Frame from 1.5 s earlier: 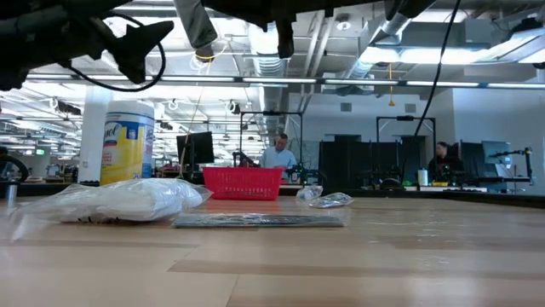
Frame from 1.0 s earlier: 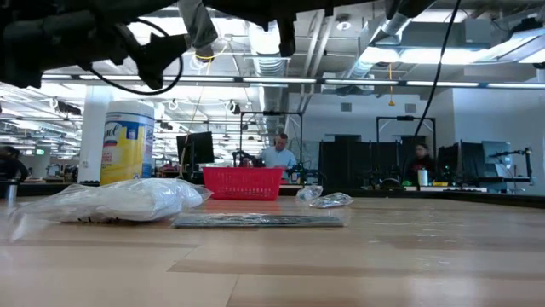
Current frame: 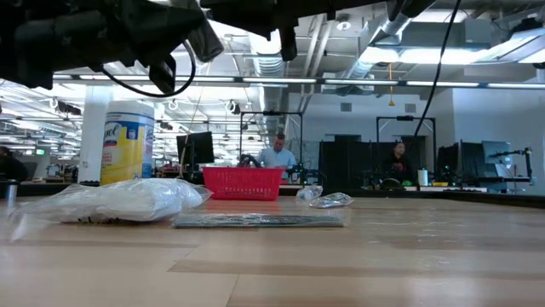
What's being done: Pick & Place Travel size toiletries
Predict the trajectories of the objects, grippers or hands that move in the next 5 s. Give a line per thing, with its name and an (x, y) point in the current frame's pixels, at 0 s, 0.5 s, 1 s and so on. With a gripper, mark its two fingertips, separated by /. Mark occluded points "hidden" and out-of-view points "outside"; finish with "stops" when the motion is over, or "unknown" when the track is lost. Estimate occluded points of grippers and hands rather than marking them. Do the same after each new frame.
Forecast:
dark flat item in plastic wrapper: (198, 26) (210, 26) (222, 26) (231, 44) (240, 73) (248, 102) (247, 121) (247, 139) (248, 154) (251, 164) (251, 169)
robot's left gripper: (202, 20)/(202, 19) (220, 49)/(220, 49) (230, 28)/(230, 28) (246, 55)/(246, 55) (256, 88)/(256, 88) (250, 105)/(250, 105) (251, 136)/(251, 136) (250, 148)/(250, 148) (247, 156)/(247, 156) (246, 171)/(246, 171) (246, 175)/(246, 175)
robot's right gripper: (204, 3)/(209, 12) outside/(274, 30) (350, 84)/(370, 91) (355, 77)/(374, 71) (338, 46)/(338, 51) (311, 40)/(297, 67) (313, 27)/(294, 60) (319, 44)/(296, 73) stops

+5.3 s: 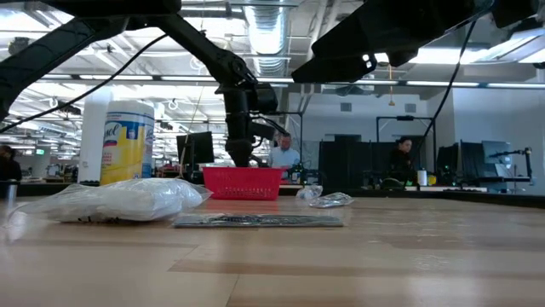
robot's left gripper: (244, 174)/(243, 175) (241, 163)/(240, 166) (247, 121)/(248, 123) (258, 86)/(260, 86) (273, 83)/(274, 81) (251, 133)/(249, 131) (232, 138)/(228, 133) (207, 39)/(197, 19) outside outside outside
robot's right gripper: (320, 48)/(298, 77) (321, 50)/(299, 78) (322, 52)/(299, 79) (322, 52)/(299, 79) (326, 52)/(301, 80) (326, 53)/(302, 80) (328, 68)/(305, 92) (306, 122)/(312, 140) (326, 135)/(325, 162) (258, 30)/(269, 93) outside

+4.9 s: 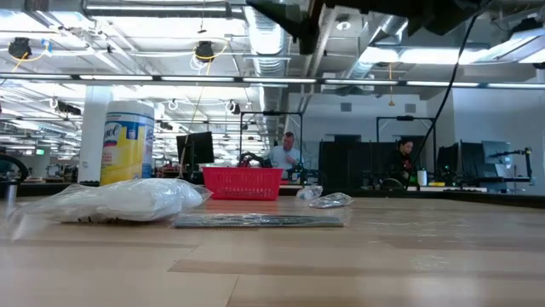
robot's right gripper: outside/(248, 1) outside outside (283, 21)/(280, 44) (344, 141)/(332, 143) (331, 147)/(315, 144) (334, 167)/(317, 163) (343, 200)/(323, 193) (346, 216)/(327, 207) (347, 216)/(332, 208) (344, 215)/(341, 213)

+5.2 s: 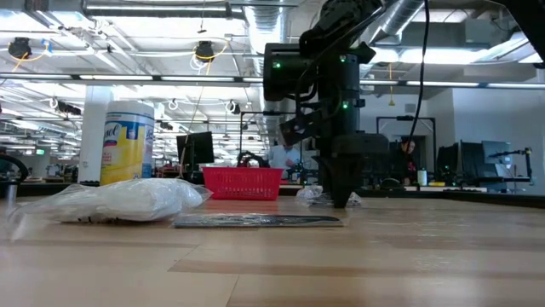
small clear toiletry packet: (334, 200) (305, 173) (275, 147) (258, 131) hidden hidden hidden hidden hidden hidden hidden
robot's right gripper: (344, 215)/(340, 213) (301, 178)/(300, 178) (259, 127)/(259, 127) (254, 129)/(254, 129) (251, 165)/(251, 165) (254, 171)/(254, 170) (254, 159)/(255, 156) (267, 124)/(271, 123) (296, 140)/(297, 140) (297, 164)/(302, 165) (299, 182)/(314, 184)

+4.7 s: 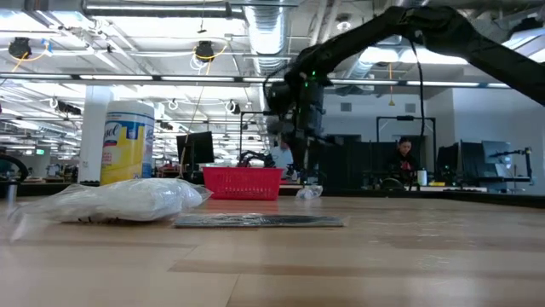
long white toiletry in clear wrapper: (309, 193) (309, 193) (309, 193) (309, 193) (309, 193) (309, 193) (309, 193) (311, 193) (314, 193) (323, 193) (342, 191)
robot's right gripper: (298, 174)/(307, 175) (299, 182)/(314, 184) (306, 182)/(318, 184) (307, 182)/(316, 184) (325, 180)/(322, 179) (311, 176)/(308, 174) (314, 179)/(307, 176) (319, 184)/(308, 181) (331, 202)/(319, 200) (330, 202)/(325, 201) (353, 197)/(352, 197)

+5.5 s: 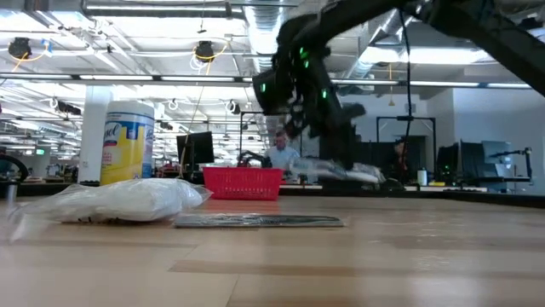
long white toiletry in clear wrapper: (336, 171) hidden hidden hidden (207, 3) (203, 2) (198, 1) (194, 1) (190, 2) (171, 6) (149, 13)
robot's left gripper: outside outside outside outside outside outside outside outside outside outside (144, 5)/(144, 4)
robot's right gripper: (350, 171)/(350, 171) (317, 65)/(317, 65) outside outside outside outside outside outside outside outside (259, 40)/(261, 47)

